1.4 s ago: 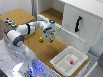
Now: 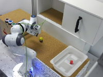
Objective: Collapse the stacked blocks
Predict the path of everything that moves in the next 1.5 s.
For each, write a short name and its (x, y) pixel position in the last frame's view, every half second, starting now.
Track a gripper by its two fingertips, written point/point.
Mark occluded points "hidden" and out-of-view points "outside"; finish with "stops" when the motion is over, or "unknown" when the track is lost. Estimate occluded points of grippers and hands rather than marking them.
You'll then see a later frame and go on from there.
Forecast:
gripper: (36, 34)/(32, 32) (35, 35)/(35, 35) (37, 36)/(37, 36) (38, 36)/(38, 36)

